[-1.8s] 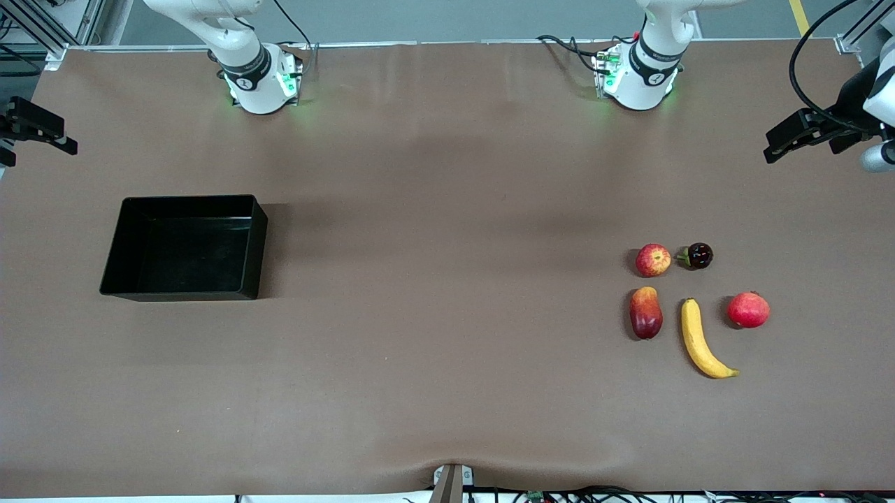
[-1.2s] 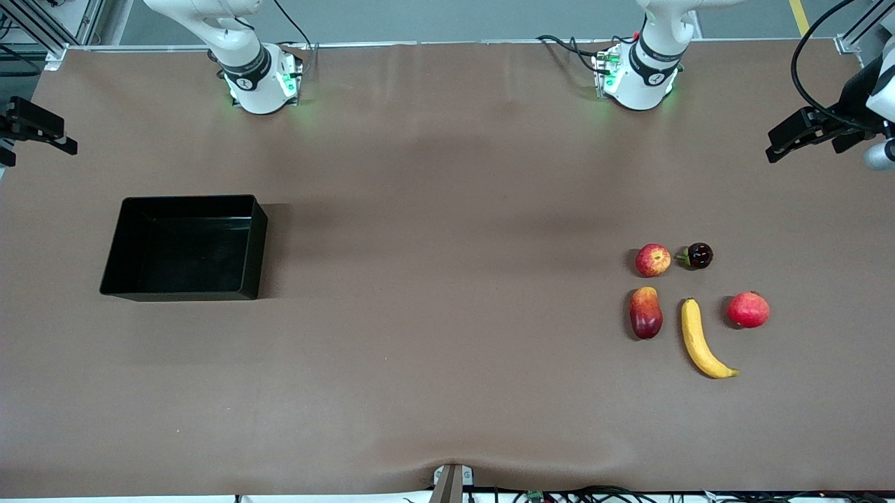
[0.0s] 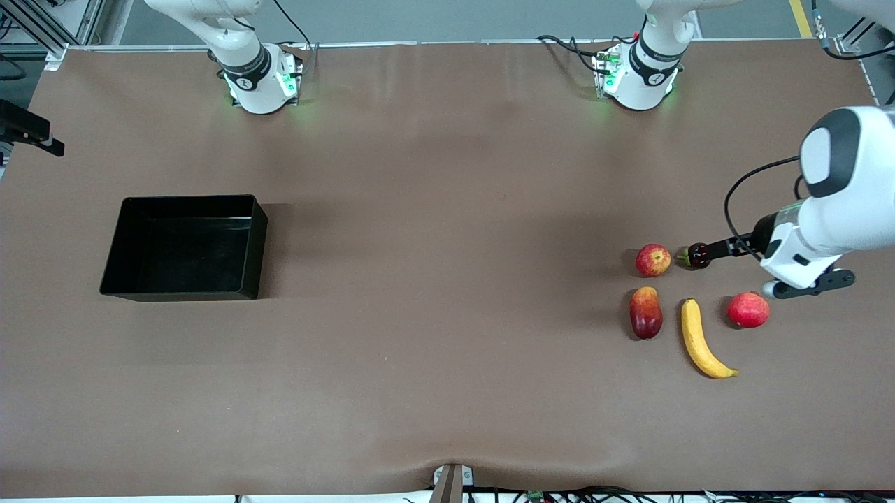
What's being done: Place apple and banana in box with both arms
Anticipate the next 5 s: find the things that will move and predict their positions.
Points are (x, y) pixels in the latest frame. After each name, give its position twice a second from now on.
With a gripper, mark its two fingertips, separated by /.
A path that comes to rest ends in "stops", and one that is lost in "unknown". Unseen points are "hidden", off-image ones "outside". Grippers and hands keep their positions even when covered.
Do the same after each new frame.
black box: (185, 247) (185, 247) (185, 247) (185, 247) (185, 247) (184, 248) (180, 249) (179, 250) (208, 247) (267, 245) (337, 245)
red-yellow apple: (653, 260) (653, 260) (653, 260) (654, 261) (662, 265) (672, 266) (700, 249) (725, 234) stops
robot's left gripper: (711, 253)/(755, 244) (674, 255)/(713, 247) (646, 253)/(681, 247) (637, 259)/(671, 253) (638, 263)/(664, 258) (656, 268)/(683, 261) (690, 248)/(723, 238) (698, 237)/(733, 227) (705, 236)/(740, 225) stops
robot's right gripper: (5, 160)/(62, 151) (28, 197)/(77, 194) (55, 217)/(98, 216) (57, 229)/(100, 230) (77, 246)/(116, 247) (95, 251)/(124, 251) (111, 254)/(113, 254) (101, 254)/(104, 254) (129, 255)/(131, 255) (194, 255)/(196, 255) (264, 251)/(266, 251)

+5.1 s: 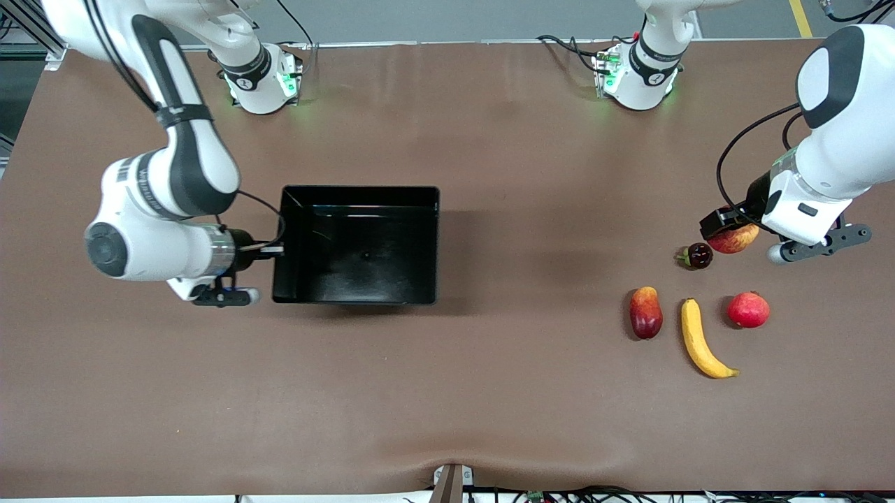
black box: (357, 245) (411, 243) (447, 241) (464, 241) stops
red-yellow apple: (731, 233) (734, 233) (687, 222) hidden hidden hidden (494, 208) (497, 212) (503, 218) (510, 229) (508, 228)
robot's left gripper: (705, 235)/(741, 225) (707, 236)/(743, 226) (682, 226)/(719, 215) (579, 212)/(611, 197) (509, 201)/(539, 185) (487, 199)/(514, 182) (472, 215)/(497, 199) (479, 221)/(502, 206) (483, 226)/(506, 211) (488, 237)/(514, 226) (486, 230)/(513, 222)
robot's right gripper: (282, 251)/(284, 250) (339, 249)/(341, 249) (386, 242)/(388, 242) (398, 241)/(402, 241) (378, 243)/(406, 245) (313, 245)/(353, 252) (248, 245)/(290, 257) (162, 230)/(209, 246) (82, 192)/(136, 202) (16, 167)/(73, 175) (24, 146)/(81, 152)

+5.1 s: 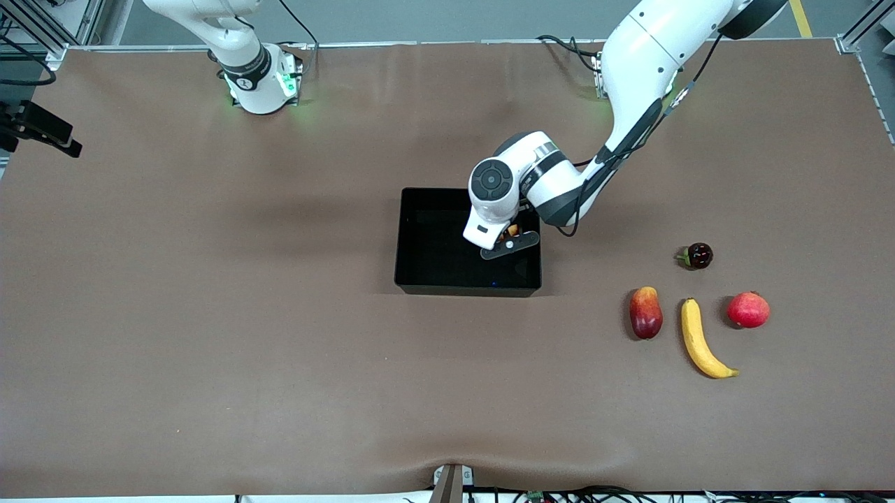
robot's left gripper: (486, 230)/(513, 221) (487, 228)/(514, 219) (484, 228)/(516, 217) (482, 232)/(517, 219) (501, 233)/(540, 215) (628, 277)/(673, 264) (704, 316)/(747, 308) (692, 349)/(733, 346) (683, 348)/(720, 346) (691, 346)/(708, 345) (690, 345)/(706, 345)
robot's right gripper: (18, 146)/(78, 152) (8, 142)/(71, 147) outside/(60, 146) outside/(61, 146) outside/(61, 146) outside/(61, 145) outside/(61, 145) (3, 139)/(65, 145) (4, 139)/(66, 145) (6, 140)/(68, 145) (12, 140)/(74, 145)

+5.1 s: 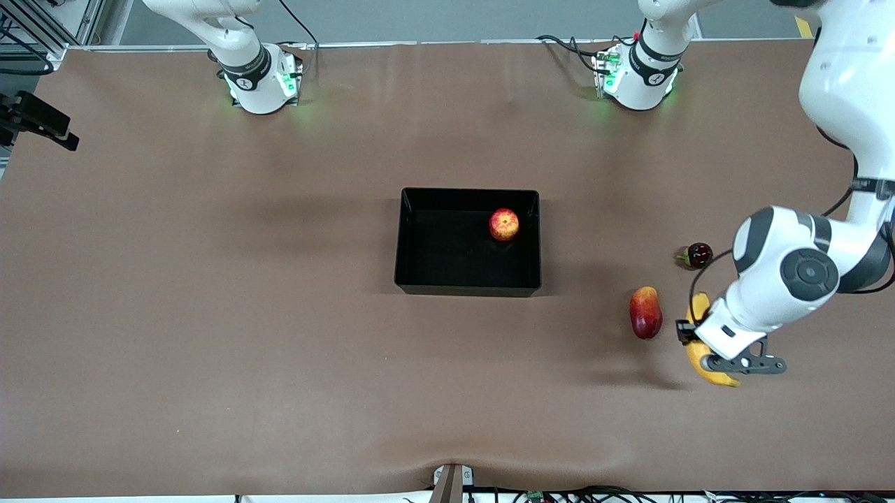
yellow banana: (705, 344) (597, 287) (489, 231) (460, 218) (446, 231) (443, 239) stops
robot's left gripper: (685, 341)/(702, 342) (591, 299)/(608, 298) (472, 233)/(488, 231) (442, 218)/(458, 216) (429, 234)/(444, 232) (427, 242)/(441, 240) (430, 240)/(444, 239) (421, 249)/(453, 244) (443, 262)/(487, 252) (559, 244)/(613, 236) (677, 225)/(738, 216)

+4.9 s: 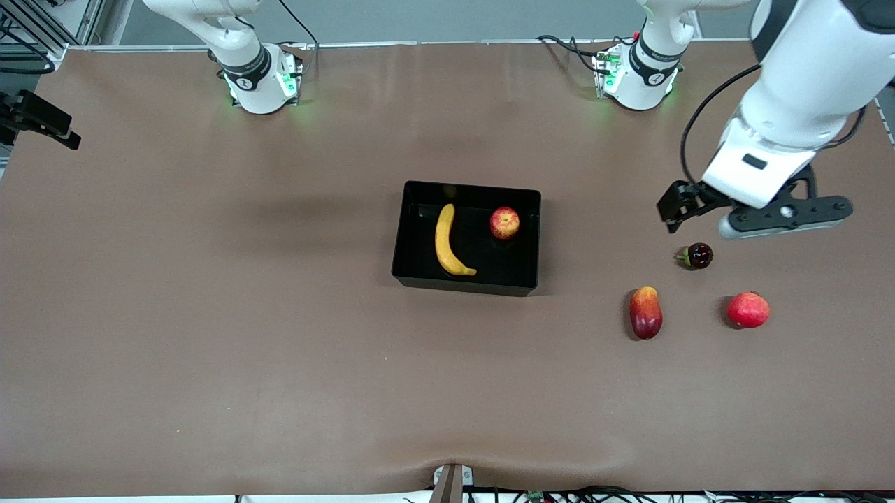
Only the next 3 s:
robot's left gripper: (670, 229)/(730, 222) (697, 205)/(759, 195) (728, 191)/(789, 181) (735, 190)/(797, 181) (740, 187)/(801, 178) (764, 177)/(824, 167) (756, 162)/(816, 153)

